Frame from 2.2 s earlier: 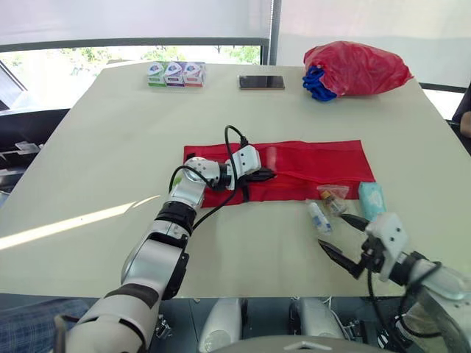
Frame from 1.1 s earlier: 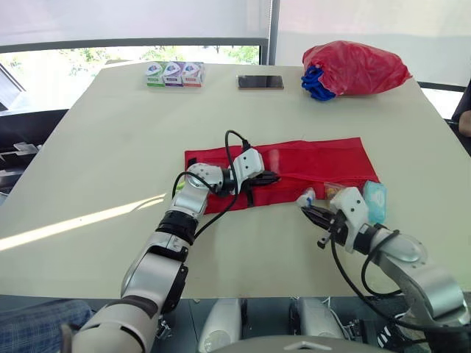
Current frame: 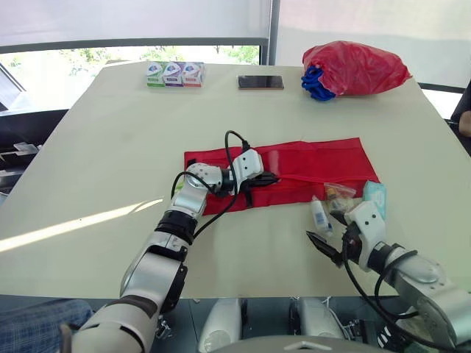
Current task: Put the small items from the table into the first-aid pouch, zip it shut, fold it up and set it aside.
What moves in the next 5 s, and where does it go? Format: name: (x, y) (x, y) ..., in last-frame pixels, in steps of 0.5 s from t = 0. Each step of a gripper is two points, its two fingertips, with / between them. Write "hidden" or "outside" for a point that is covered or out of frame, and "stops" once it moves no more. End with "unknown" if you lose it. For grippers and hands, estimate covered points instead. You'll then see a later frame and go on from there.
small white bottle with blue label: (320, 215) (317, 213) (300, 196) (297, 179) (288, 168) (288, 168) (288, 169) (288, 170) (288, 170) stops
right gripper: (306, 231)/(329, 213) (319, 226)/(327, 220) (300, 206)/(308, 201) (297, 186)/(304, 182) (289, 177)/(296, 171) (284, 183)/(294, 176) (292, 196)/(304, 185) (342, 218)/(359, 201) (411, 242)/(445, 217) (360, 223)/(390, 203) (332, 212)/(352, 200)

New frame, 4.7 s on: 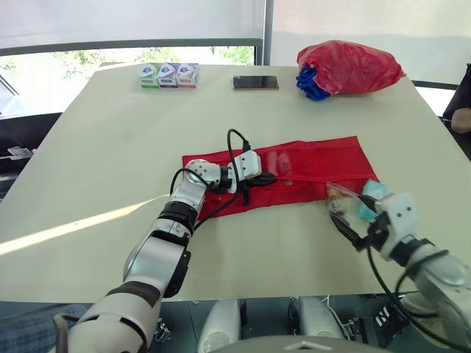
red first-aid pouch: (277, 176) (277, 176) (277, 176) (278, 175) (279, 176) (281, 176) (278, 178) (268, 175) (263, 171) (265, 170) (267, 170)
small white bottle with blue label: (285, 168) (285, 168) (285, 168) (286, 168) (286, 168) (283, 168) (279, 169) (267, 167) (262, 162) hidden (269, 160)
clear bag with small brown bottle: (340, 199) (339, 198) (319, 191) (309, 190) (302, 184) (294, 177) (289, 172) (278, 167) (275, 163) hidden (282, 160)
left gripper: (277, 177)/(277, 180) (276, 176)/(277, 179) (276, 176)/(277, 179) (278, 176)/(279, 180) (279, 178)/(280, 182) (281, 178)/(282, 182) (277, 180)/(278, 183) (263, 177)/(264, 180) (259, 166)/(256, 191) (297, 152)/(301, 183) (325, 159)/(330, 187)
right gripper: (329, 213)/(358, 196) (335, 211)/(348, 204) (319, 205)/(330, 196) (307, 199)/(317, 191) (298, 190)/(308, 182) (288, 186)/(301, 178) (297, 197)/(318, 181) (362, 213)/(392, 191) (391, 223)/(422, 199) (394, 220)/(425, 195) (394, 222)/(427, 196)

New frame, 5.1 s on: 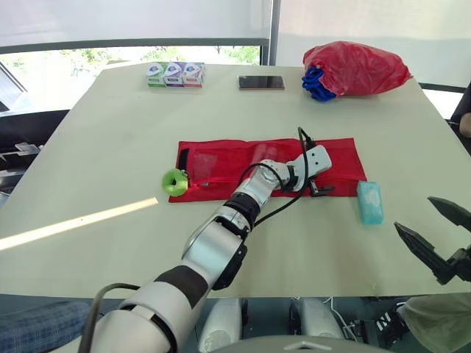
red first-aid pouch: (268, 170) (266, 169) (265, 169) (263, 169) (267, 172) (273, 173) (280, 178) stops
small white bottle with blue label: (269, 160) (268, 159) (266, 159) (265, 159) (269, 162) (274, 163) (279, 169) stops
clear bag with small brown bottle: (282, 160) (280, 160) (279, 160) (277, 160) (281, 163) (287, 164) (290, 170) stops
light blue packet: (370, 202) (369, 201) (369, 201) (369, 200) (345, 200) (342, 177) (346, 170) (353, 182) (355, 190) stops
green ring zipper pull: (175, 182) (173, 183) (172, 183) (170, 184) (172, 181) (179, 182) (182, 187) stops
left gripper: (330, 161)/(335, 188) (325, 171)/(325, 174) (322, 172)/(323, 175) (321, 172)/(322, 175) (329, 179)/(329, 182) (339, 182)/(340, 186) (339, 182)/(340, 186) (339, 182)/(340, 185) (337, 176)/(347, 195) (336, 172)/(349, 198) (336, 171)/(349, 195)
right gripper: (394, 222)/(428, 197) (398, 224)/(433, 200) (357, 209)/(389, 204) (366, 211)/(383, 208) (345, 211)/(359, 206) (338, 189)/(349, 182) (338, 186)/(350, 176) (322, 203)/(346, 194) (339, 211)/(362, 200) (349, 213)/(361, 207) (347, 212)/(351, 208)

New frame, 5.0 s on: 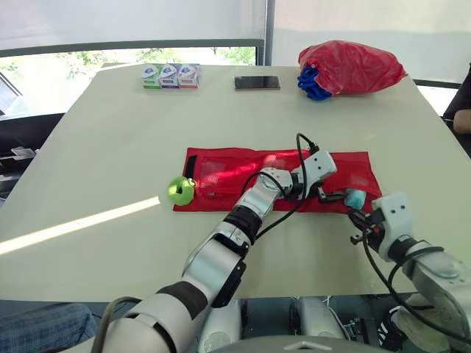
red first-aid pouch: (278, 181) (278, 181) (278, 181) (279, 181) (278, 181) (279, 181) (294, 185) (330, 194) (353, 201) stops
small white bottle with blue label: (279, 171) (279, 171) (279, 171) (279, 171) (278, 172) (277, 172) (292, 176) (329, 185) (351, 190) stops
clear bag with small brown bottle: (290, 173) (290, 173) (290, 173) (290, 173) (289, 173) (289, 174) (304, 178) (342, 188) (364, 194) stops
light blue packet: (356, 193) (356, 192) (356, 175) (356, 175) (355, 174) (355, 174) (370, 179) (410, 192) (433, 200) stops
green ring zipper pull: (181, 190) (181, 190) (181, 192) (182, 192) (181, 193) (182, 193) hidden hidden (252, 208) stops
left gripper: (336, 171)/(349, 195) (341, 181)/(341, 184) (344, 183)/(345, 186) (344, 183)/(348, 189) (314, 172)/(317, 196) (264, 166)/(261, 206) (248, 172)/(243, 216) (244, 170)/(243, 214) (236, 170)/(240, 206) (222, 171)/(234, 190) (241, 177)/(258, 187)
right gripper: (347, 212)/(351, 208) (345, 209)/(350, 206) (344, 190)/(348, 185) (362, 203)/(364, 200) (373, 208)/(386, 203) (365, 206)/(392, 200) (382, 208)/(399, 205) (429, 223)/(437, 219) (442, 230)/(452, 219) (403, 224)/(431, 198) (356, 220)/(380, 187)

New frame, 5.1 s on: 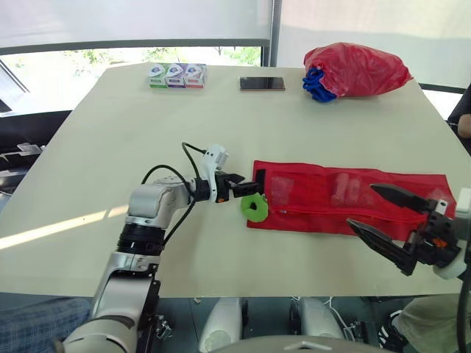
light blue packet: (435, 204) (435, 204) hidden hidden (428, 200) (428, 199) stops
green ring zipper pull: (255, 207) (255, 206) (255, 199) (253, 200) (253, 201) (254, 201) (255, 201) (256, 202) (257, 203) (266, 200) (292, 199)
left gripper: (245, 178)/(263, 186) (260, 174)/(275, 184) (266, 176)/(269, 179) (264, 177)/(267, 180) (263, 177)/(265, 180) stops
right gripper: (347, 219)/(369, 185) (333, 215)/(355, 181) (328, 210)/(352, 175) (280, 218)/(297, 184) (252, 221)/(263, 193) (256, 215)/(263, 202) (259, 213)/(263, 204) (260, 215)/(263, 200) (262, 216)/(263, 197) (275, 207)/(277, 201) (302, 209)/(306, 202)

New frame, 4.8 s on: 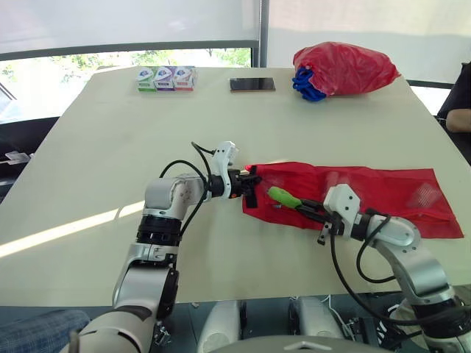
red first-aid pouch: (350, 200) (353, 201) (350, 201) (344, 200) (324, 200) (296, 196) (282, 194) (276, 194) (271, 194) stops
small white bottle with blue label: (344, 188) (345, 190) (342, 189) (338, 189) (318, 189) (290, 186) (277, 185) (273, 185) stops
clear bag with small brown bottle: (357, 192) (358, 193) (355, 193) (350, 193) (331, 192) (303, 189) (290, 188) (286, 188) stops
light blue packet: (424, 197) (426, 198) (423, 197) (419, 196) (399, 195) (370, 191) (356, 188) (353, 188) (349, 188) stops
green ring zipper pull: (285, 198) (304, 201) (331, 203) (382, 206) (436, 209) (426, 211) (408, 213) (406, 214) (403, 215) (400, 214) (397, 213)
left gripper: (259, 176)/(262, 179) (261, 179)/(263, 182) (257, 179)/(260, 182) (252, 179)/(255, 182) (232, 179)/(235, 182) (205, 178)/(208, 181) (206, 174)/(206, 185) (225, 168)/(221, 194) (244, 162)/(236, 203) (254, 161)/(245, 207) (261, 158)/(252, 204)
right gripper: (294, 207)/(298, 200) (313, 212)/(318, 205) (338, 214)/(344, 208) (388, 218)/(394, 213) (442, 221)/(450, 217) (433, 217)/(454, 214) (408, 216)/(435, 214) (389, 220)/(414, 220) (371, 224)/(393, 227) (358, 205)/(369, 208) (357, 199)/(361, 200)

